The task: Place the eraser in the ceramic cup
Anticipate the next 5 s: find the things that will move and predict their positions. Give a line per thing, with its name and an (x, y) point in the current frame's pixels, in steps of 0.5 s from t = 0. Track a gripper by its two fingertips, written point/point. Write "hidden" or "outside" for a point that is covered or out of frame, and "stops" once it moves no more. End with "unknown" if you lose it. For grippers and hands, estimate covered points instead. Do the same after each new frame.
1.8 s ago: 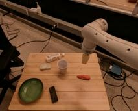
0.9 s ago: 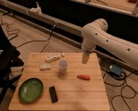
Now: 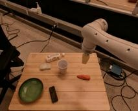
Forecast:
robot's right gripper: (85, 64)/(86, 51) (83, 64)/(85, 51) (74, 70)/(78, 58) (67, 78)/(71, 64) (61, 84)/(64, 69) (62, 83)/(65, 69) (57, 87)/(63, 75) (52, 94)/(58, 82) (50, 96)/(57, 84) (49, 99)/(56, 88) (51, 95)/(53, 92)

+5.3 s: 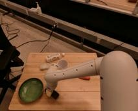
black eraser: (52, 94) (51, 87) (50, 81) (42, 70) (37, 60) (43, 54) (53, 52) (57, 52) (58, 53) (58, 54) (60, 56)
robot's right gripper: (51, 92)/(52, 91) (53, 88)/(53, 87) (50, 80)/(51, 80) (41, 69)/(42, 68) (39, 57)/(39, 56) (46, 54)/(46, 54) (56, 50)/(56, 49) (59, 52)/(59, 52) (60, 53)/(61, 52) (59, 53)/(60, 53) (61, 55)/(62, 53)

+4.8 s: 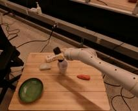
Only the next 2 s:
black eraser: (59, 55) (61, 57) (62, 61) (62, 64) (63, 66)
robot's right gripper: (60, 54)/(61, 53) (59, 58)/(65, 54) (58, 62)/(68, 55) (58, 63)/(68, 56) (60, 60)/(70, 52)

